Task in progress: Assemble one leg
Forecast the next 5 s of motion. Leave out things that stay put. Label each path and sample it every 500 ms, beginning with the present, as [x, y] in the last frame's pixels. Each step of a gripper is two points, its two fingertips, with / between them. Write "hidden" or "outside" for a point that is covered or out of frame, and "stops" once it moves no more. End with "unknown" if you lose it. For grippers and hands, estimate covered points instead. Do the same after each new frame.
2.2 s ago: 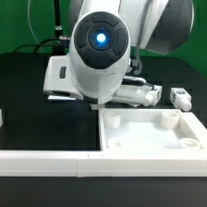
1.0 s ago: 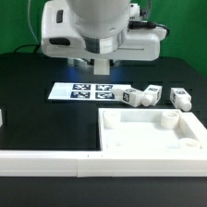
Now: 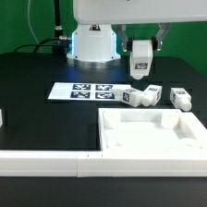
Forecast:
white table leg with tags: [141, 59] [174, 78] [189, 95] [190, 106] [189, 104] [195, 111] [195, 116] [192, 120] [189, 121] stops
white square tabletop: [147, 131] [147, 131] [147, 131] [147, 131] [147, 131] [147, 131] [147, 131] [144, 130] stops
gripper: [133, 50]/[151, 50] [168, 62]/[189, 62] [178, 73]/[198, 73] [181, 91]/[199, 92] [184, 83]/[203, 84] [189, 93]/outside [188, 101]/[205, 101] [185, 107]/[203, 107] [176, 106]/outside [172, 107]/outside [163, 105]/[205, 106]

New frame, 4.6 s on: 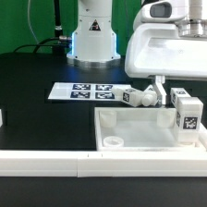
white table leg with tags: [188, 121] [188, 121] [187, 121] [187, 121] [190, 122] [191, 123] [191, 124] [191, 124] stops
white square tabletop: [143, 129] [143, 129] [143, 129] [143, 129] [143, 130] [146, 130] stops
gripper: [171, 107]/outside [158, 103]/[203, 104] [173, 109]/outside [173, 113]/outside [183, 114]/[205, 115] [185, 114]/[205, 117] [181, 113]/[194, 118] [183, 112]/[191, 117] [178, 110]/outside [176, 114]/outside [170, 120]/outside

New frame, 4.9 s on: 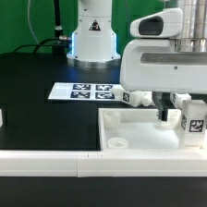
gripper: [166, 120]/outside [179, 120]/[198, 123] [183, 119]/[194, 124] [185, 117]/[192, 126] [179, 117]/outside [170, 121]/outside [185, 121]/[205, 124] [185, 119]/[199, 124] [189, 119]/[195, 125] [182, 117]/outside [169, 120]/outside

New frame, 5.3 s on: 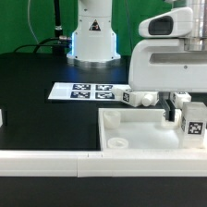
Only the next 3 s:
gripper: [175, 121]/outside [184, 121]/[204, 122] [181, 117]/[194, 123] [186, 116]/[190, 123] [188, 116]/[189, 123] [186, 110]/[194, 124] [186, 80]/[197, 88]

